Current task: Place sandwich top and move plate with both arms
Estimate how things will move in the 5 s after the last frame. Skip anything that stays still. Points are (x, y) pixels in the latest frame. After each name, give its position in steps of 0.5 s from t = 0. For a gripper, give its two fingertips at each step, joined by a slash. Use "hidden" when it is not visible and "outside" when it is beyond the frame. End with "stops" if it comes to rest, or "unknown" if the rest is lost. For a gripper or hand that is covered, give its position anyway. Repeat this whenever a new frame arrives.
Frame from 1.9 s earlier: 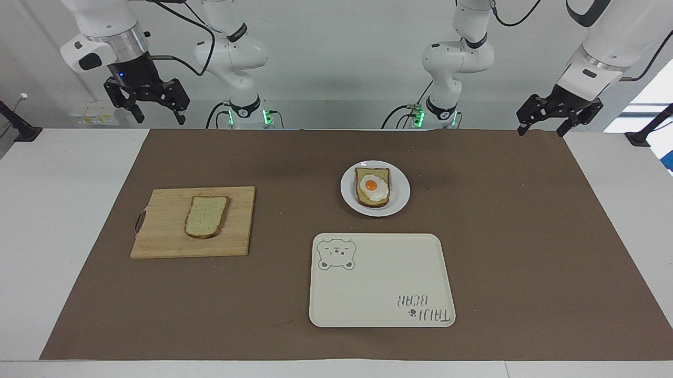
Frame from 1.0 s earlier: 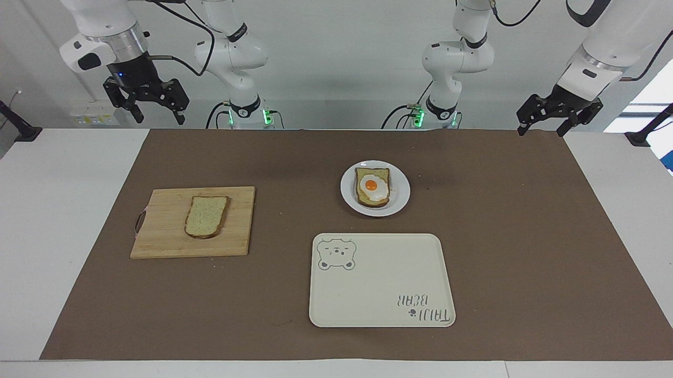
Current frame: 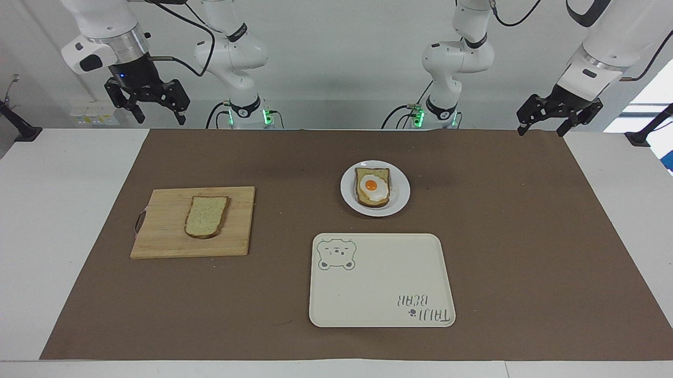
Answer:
robot's right gripper: (143, 120)/(181, 122) (144, 120)/(182, 122) (144, 121)/(182, 122) (146, 122)/(183, 123) (146, 126)/(184, 127) (156, 155)/(191, 157) (154, 194)/(188, 195) (164, 218)/(194, 219) (170, 227)/(200, 226) (174, 225)/(202, 224) (176, 223)/(203, 222)

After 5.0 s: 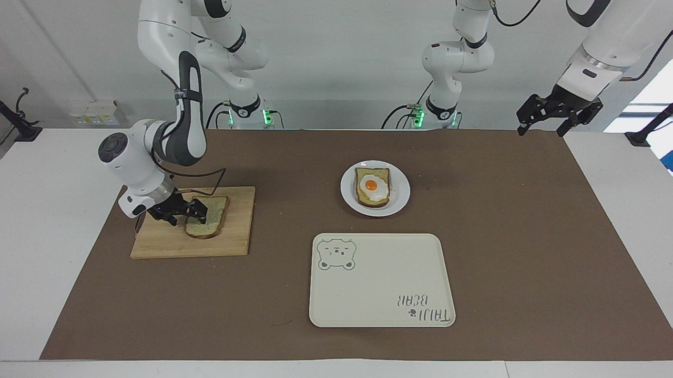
plain bread slice: (207, 216) (207, 216) (207, 216) (207, 216) (207, 217) (205, 217) (206, 213) (219, 205) (245, 197) (268, 189) (301, 179)
robot's right gripper: (176, 223)/(203, 222) (180, 224)/(202, 222) (190, 224)/(194, 224) (190, 224)/(193, 224) (190, 224)/(193, 224) (188, 223)/(191, 223) (186, 218)/(189, 218) (201, 210)/(204, 209) (228, 203)/(231, 202) (253, 196)/(256, 195) (287, 186)/(290, 185)

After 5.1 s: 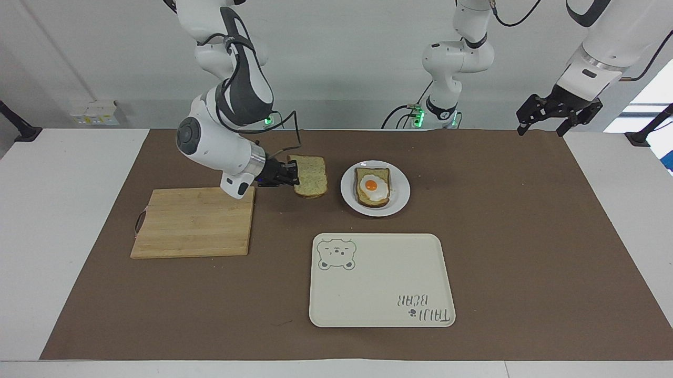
plain bread slice: (309, 176) (344, 169) (365, 165) (373, 172) (376, 177) stops
robot's left gripper: (523, 132)/(559, 133) (522, 133)/(558, 133) (516, 131)/(551, 134) (512, 128)/(546, 133) (512, 131)/(544, 140) (502, 140)/(530, 151) (489, 148)/(514, 159) (472, 159)/(495, 169) (443, 171)/(462, 180) (421, 176)/(437, 185) (406, 176)/(420, 186)
robot's right gripper: (296, 183)/(299, 182) (332, 175)/(335, 174) (350, 170)/(353, 169) (359, 177)/(361, 176) (362, 183)/(364, 182) (364, 184)/(367, 183) (362, 184)/(365, 183) (357, 188)/(368, 185) (337, 198)/(362, 190) (302, 211)/(329, 204) (257, 208)/(288, 202)

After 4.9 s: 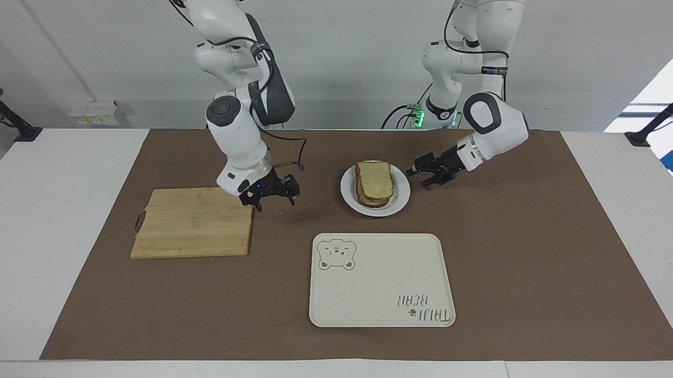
plain bread slice: (375, 181) (375, 181) (374, 181) (374, 180) (384, 177) (397, 183) (403, 204) (408, 235) (410, 260) (400, 267) (382, 265)
white round plate: (375, 189) (375, 189) (374, 189) (374, 188) (384, 186) (397, 192) (403, 214) (409, 245) (411, 271) (401, 278) (384, 276)
toast with fried egg: (372, 187) (372, 187) (371, 187) (372, 186) (381, 185) (393, 190) (400, 213) (405, 244) (407, 268) (396, 275) (380, 272)
robot's left gripper: (409, 176)/(423, 186) (400, 183)/(409, 190) (400, 186)/(401, 187) (401, 184)/(401, 185) (410, 183)/(410, 184) (424, 187)/(424, 188) (433, 208)/(434, 208) (441, 237)/(442, 237) (443, 264)/(443, 264) (433, 267)/(433, 268) (416, 266)/(417, 266)
robot's right gripper: (262, 209)/(292, 203) (237, 199)/(269, 195) (211, 188)/(247, 185) (187, 169)/(226, 168) (168, 146)/(209, 147) (144, 120)/(184, 123) (138, 110)/(177, 115) (141, 114)/(180, 117) (147, 113)/(186, 115) stops

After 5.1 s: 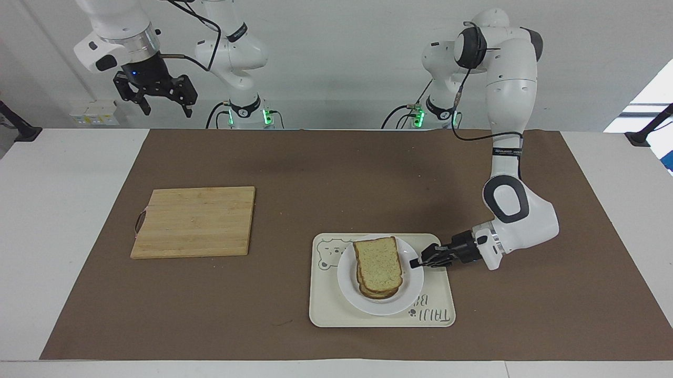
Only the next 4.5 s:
robot's left gripper: (413, 266)/(414, 266) (411, 265)/(412, 266) (423, 266)/(433, 270) (444, 262)/(458, 269) (468, 246)/(490, 251) (502, 230)/(534, 231) (527, 183)/(565, 183) (528, 149)/(566, 148) (526, 140)/(564, 140) (529, 135)/(568, 135)

